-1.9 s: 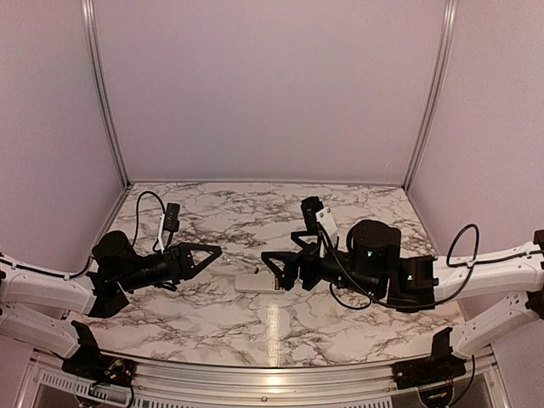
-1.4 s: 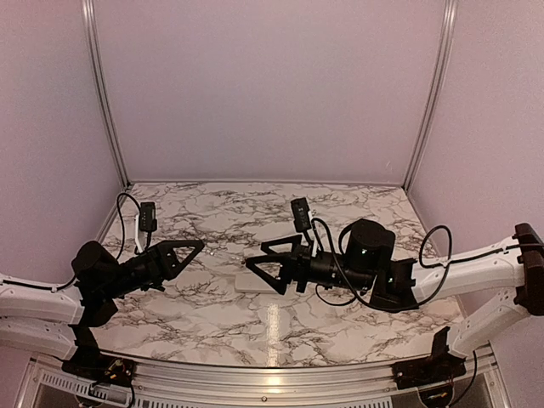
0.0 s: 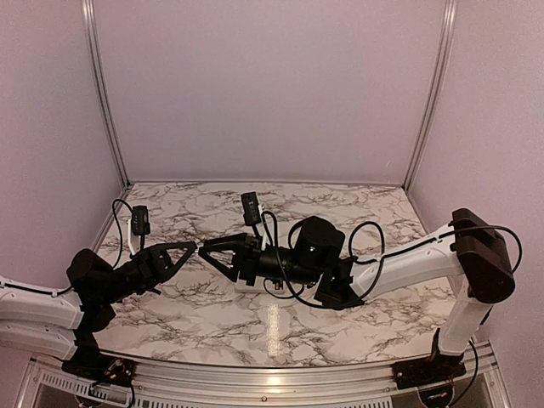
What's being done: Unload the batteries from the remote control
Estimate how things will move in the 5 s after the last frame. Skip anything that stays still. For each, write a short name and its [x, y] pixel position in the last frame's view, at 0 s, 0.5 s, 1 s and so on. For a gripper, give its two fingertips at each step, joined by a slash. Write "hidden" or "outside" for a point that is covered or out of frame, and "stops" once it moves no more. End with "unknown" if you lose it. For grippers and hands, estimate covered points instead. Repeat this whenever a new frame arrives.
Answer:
robot's left gripper: [195, 245]/[194, 245] [192, 243]/[191, 243] [191, 242]/[190, 243] [188, 241]/[187, 241] stops
robot's right gripper: [200, 251]/[205, 245] [197, 252]/[202, 247] [197, 252]/[201, 248] [197, 253]/[200, 250] [197, 254]/[199, 251] [196, 254]/[199, 251] [196, 255]/[199, 251] [196, 254]/[199, 250] stops

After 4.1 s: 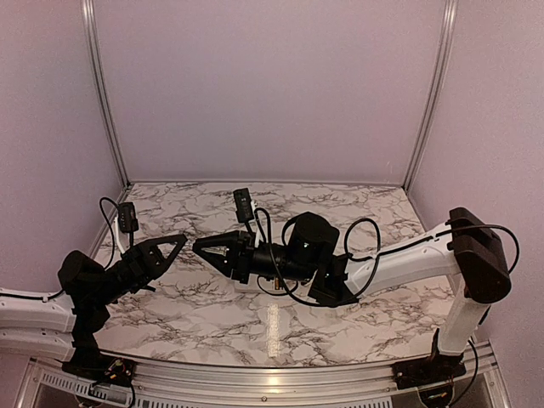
clear-handled screwdriver: [203, 244] [203, 246] [202, 247] [223, 258] [248, 251] [283, 258] [290, 265] [290, 272] stops
robot's left gripper: [184, 237]/[184, 238] [185, 239]/[184, 239] [189, 239]/[186, 243] [179, 240]/[182, 244] [178, 243]/[197, 239] [194, 255]/[217, 252] [210, 264]/[232, 263] [221, 270]/[241, 270] [226, 275]/[245, 276] [230, 278]/[249, 279] [233, 281]/[251, 283]
robot's right gripper: [193, 248]/[196, 245] [194, 251]/[195, 249] [194, 251]/[195, 249] [216, 256]/[217, 254] [246, 251]/[249, 249] [287, 259]/[291, 258] [290, 270]/[294, 269] [291, 281]/[295, 280] [288, 274]/[292, 273] stops

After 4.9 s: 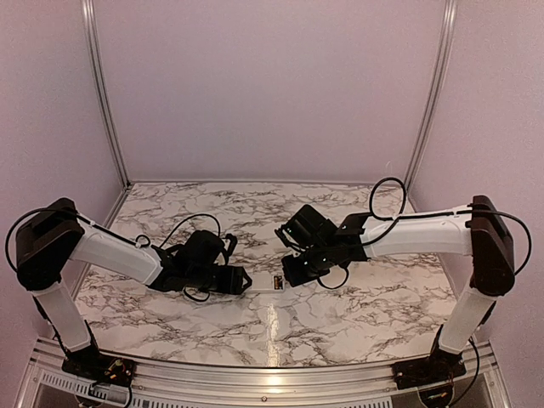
clear-handled screwdriver: [287, 275] [286, 275] [286, 275] [287, 276] [292, 281] [295, 284] [295, 284] [295, 284] [294, 280] [293, 275] [293, 270]
robot's right gripper: [287, 277]/[290, 276] [285, 277]/[289, 276] [284, 278]/[287, 277] [285, 279]/[288, 278] [288, 285]/[292, 283] [293, 287]/[296, 286] [292, 291]/[295, 290] [293, 289]/[296, 288] [293, 282]/[296, 281] [292, 276]/[295, 275] [290, 271]/[293, 270]

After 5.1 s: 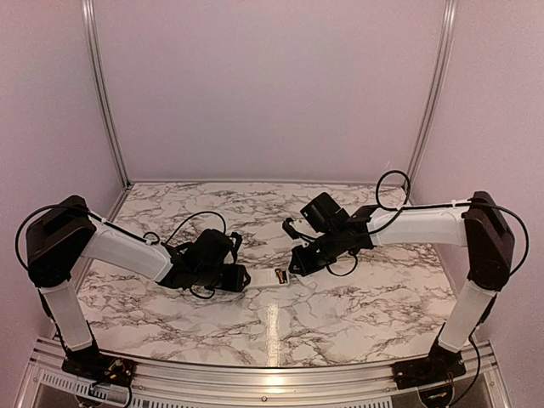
white remote control: [264, 279] [264, 280] [264, 282] [264, 285] [264, 285] [267, 286] [275, 286] [278, 286] stops
clear-handled screwdriver: [292, 269] [292, 274] [291, 280] [290, 283] [289, 281] [293, 281] [303, 280] [311, 275] [314, 272] stops
black and copper battery: [279, 275] [279, 276] [277, 282] [271, 293] [256, 309] [248, 317] stops
black and copper battery: [285, 276] [285, 278] [283, 285] [282, 290] [283, 289] [287, 288] [294, 283] [295, 280] stops
robot's left gripper: [238, 279]/[249, 280] [237, 279]/[249, 280] [238, 279]/[249, 281] [238, 279]/[249, 281] [238, 279]/[249, 280] [236, 281]/[251, 283] [251, 295]/[265, 296] [244, 272]/[265, 284] [250, 280]/[266, 309] [263, 279]/[273, 302] [267, 279]/[273, 294]
robot's right gripper: [289, 271]/[292, 270] [290, 277]/[293, 276] [288, 288]/[291, 287] [279, 287]/[282, 285] [278, 287]/[282, 285] [294, 285]/[297, 284] [301, 284]/[305, 283] [313, 275]/[317, 274] stops

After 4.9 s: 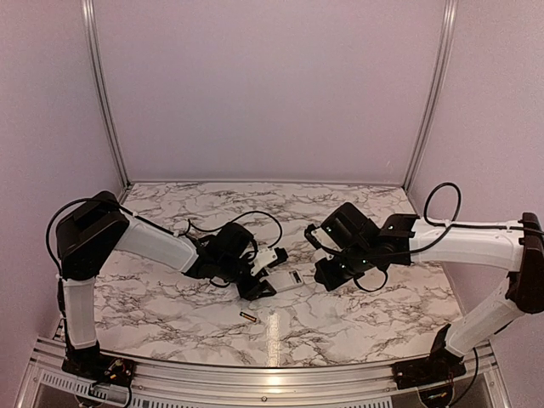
white remote control: [280, 282] [269, 289] [263, 286] [263, 276] [264, 270] [266, 270] [267, 271] [267, 272] [266, 274] [265, 277] [264, 281]
clear-handled screwdriver: [316, 275] [314, 276] [306, 274] [301, 271] [296, 268] [294, 264] [292, 261] [290, 262] [287, 263] [286, 265] hidden
black and copper battery: [297, 276] [286, 282] [278, 276] [277, 265] [278, 258] [280, 258] [280, 259] [280, 260] [280, 263] [280, 265] hidden
robot's left gripper: [267, 279]/[273, 294] [258, 284]/[267, 301] [244, 277]/[256, 295] [244, 267]/[256, 284] [248, 268]/[261, 286] [250, 267]/[263, 285] [250, 268]/[262, 286] [250, 269]/[262, 287] [249, 270]/[262, 288] [248, 272]/[260, 290] [248, 275]/[259, 293]
robot's right gripper: [316, 278]/[320, 277] [315, 280]/[318, 279] [303, 277]/[306, 275] [300, 277]/[303, 275] [295, 271]/[298, 269] [293, 266]/[297, 264] [293, 263]/[296, 261] [292, 264]/[295, 262] [292, 266]/[295, 264] [291, 270]/[294, 268] [289, 273]/[292, 270]

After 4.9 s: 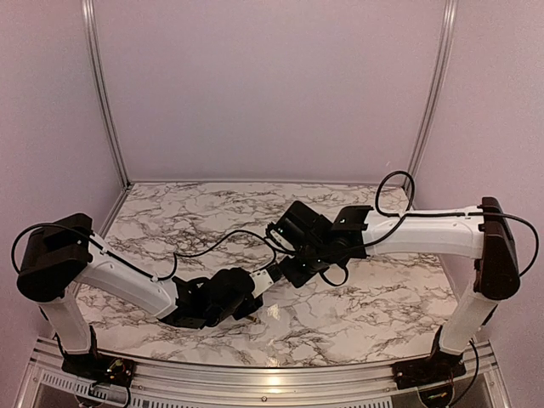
clear-handled screwdriver: hidden hidden [285, 265] [289, 264] [295, 262] [297, 262] hidden hidden [300, 267] stops
robot's right gripper: [289, 273]/[292, 270] [289, 272]/[292, 270] [292, 273]/[295, 271] [295, 272]/[297, 269] [299, 268]/[302, 266] [297, 267]/[300, 264] [294, 269]/[297, 267] [298, 263]/[301, 261] [300, 270]/[302, 268] stops

